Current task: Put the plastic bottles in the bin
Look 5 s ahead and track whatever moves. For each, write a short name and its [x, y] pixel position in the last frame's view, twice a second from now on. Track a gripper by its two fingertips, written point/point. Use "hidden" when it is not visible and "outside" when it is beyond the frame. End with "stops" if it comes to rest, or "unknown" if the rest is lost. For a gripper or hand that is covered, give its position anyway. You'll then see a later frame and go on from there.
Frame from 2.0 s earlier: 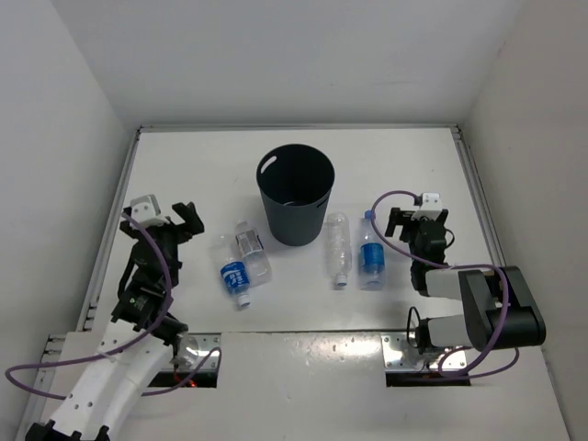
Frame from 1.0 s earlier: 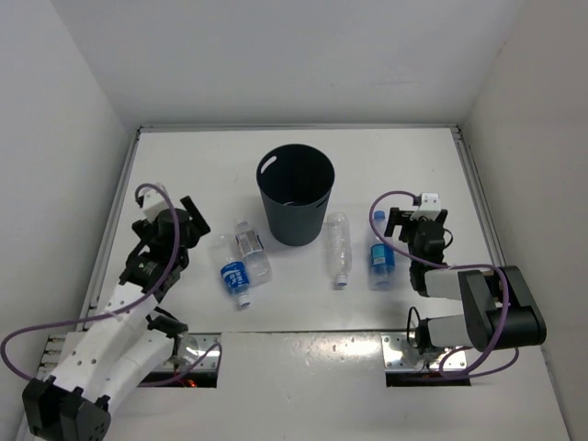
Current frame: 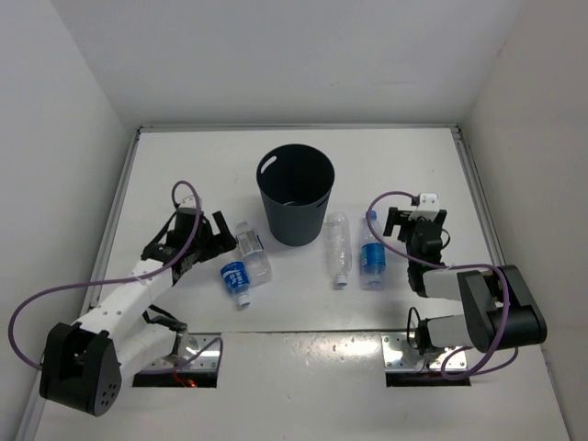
blue-label bottle with white cap: [231, 269] [230, 267] [218, 246] [200, 175] [254, 153] [289, 160] [294, 188] [287, 197] [288, 191] [288, 193] [288, 196]
robot's left gripper: [206, 252]/[234, 241] [211, 263]/[237, 252] [204, 233]/[222, 225] [163, 148]/[183, 136] [234, 113]/[257, 108] [260, 124]/[297, 123] [175, 165]/[211, 156] [173, 236]/[205, 226] [181, 248]/[212, 237] [184, 265]/[211, 249] [186, 267]/[213, 253]
robot's right gripper: [390, 214]/[423, 216] [391, 214]/[423, 216] [391, 213]/[424, 215] [391, 213]/[424, 215] [391, 213]/[423, 215] [391, 213]/[423, 215] [391, 212]/[424, 215] [383, 178]/[416, 177] [375, 216]/[406, 216] [366, 236]/[394, 235] [369, 249]/[391, 249]

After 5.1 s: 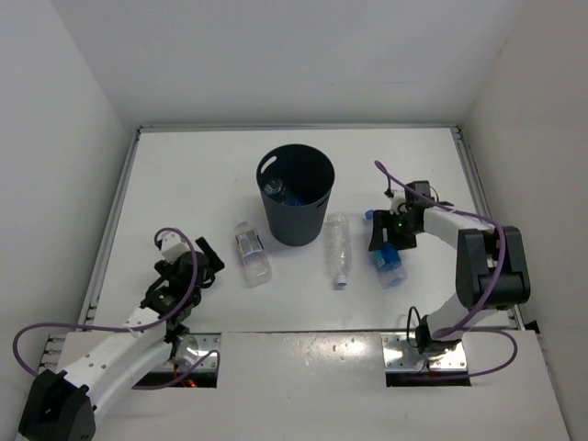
blue-label bottle with blue cap: [384, 251] [404, 196] [403, 144] [368, 109] [297, 137] [298, 142] [304, 171] [305, 177] stops
robot's right gripper: [371, 249]/[391, 249] [394, 195]/[409, 199] [405, 144]/[420, 151] [343, 108]/[358, 110] [285, 137]/[298, 133] [283, 138]/[303, 132] [287, 134]/[308, 128] [359, 122]/[383, 129] [357, 193]/[380, 202] [345, 202]/[367, 209] [332, 218]/[354, 223]

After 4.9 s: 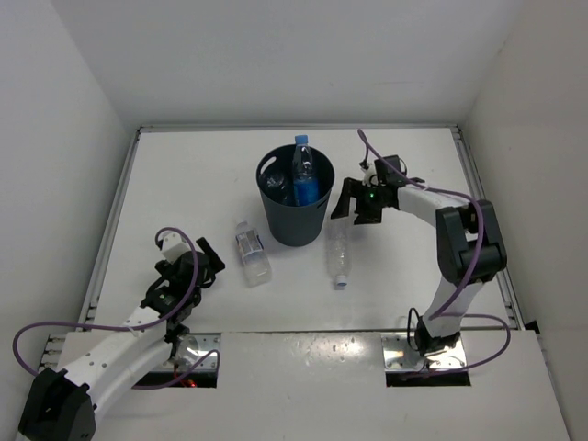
blue-label bottle with white cap: [287, 194] [287, 194] [287, 194] [287, 194] [287, 194] [287, 194] [290, 197] [296, 203] stops
blue-label bottle with blue cap: [305, 177] [305, 177] [305, 177] [305, 177] [305, 177] [305, 177] [308, 180] [313, 187] stops
clear unlabeled bottle: [338, 250] [341, 248] [368, 190] [389, 147] [401, 88] [355, 99] [325, 128] [313, 179] [311, 212] stops
dark grey bin: [295, 194] [295, 194] [295, 194] [295, 194] [295, 194] [295, 194] [298, 197] [306, 204] stops
robot's left gripper: [187, 268]/[214, 254] [187, 268]/[215, 254] [188, 268]/[216, 254] [190, 265]/[219, 252] [190, 264]/[219, 251] [195, 270]/[219, 254] [194, 274]/[218, 258] [194, 274]/[218, 258] [195, 275]/[219, 258] [195, 270]/[220, 255] [218, 236]/[246, 225]
robot's right gripper: [333, 216]/[354, 222] [334, 224]/[349, 228] [365, 178]/[381, 185] [396, 122]/[415, 129] [418, 46]/[442, 52] [372, 51]/[395, 52] [294, 107]/[312, 93] [295, 164]/[310, 149] [295, 180]/[317, 157] [317, 101]/[348, 79] [323, 108]/[355, 91]

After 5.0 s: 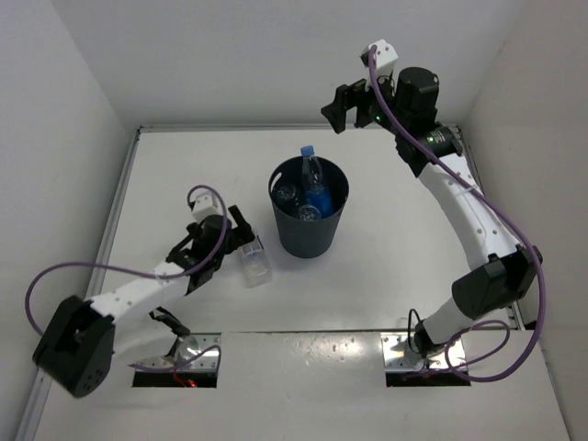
clear bottle with white label: [252, 254] [252, 254] [240, 233] [223, 144] [304, 138] [299, 169] [298, 171] [296, 172] [294, 173] stops
robot's left gripper: [220, 236]/[248, 225] [231, 244]/[259, 235] [226, 226]/[245, 219] [194, 133]/[216, 121] [289, 123]/[314, 124] [289, 153]/[317, 156] [282, 159]/[316, 161] [279, 159]/[315, 161] [261, 158]/[299, 156] [223, 152]/[263, 145] [147, 198]/[182, 180]
robot's right gripper: [324, 108]/[356, 92] [338, 113]/[369, 99] [339, 113]/[370, 100] [341, 119]/[371, 108] [362, 111]/[392, 107] [364, 114]/[394, 110] [364, 114]/[394, 111] [364, 115]/[394, 111] [364, 116]/[393, 113] [371, 126]/[403, 126] [380, 178]/[414, 178]

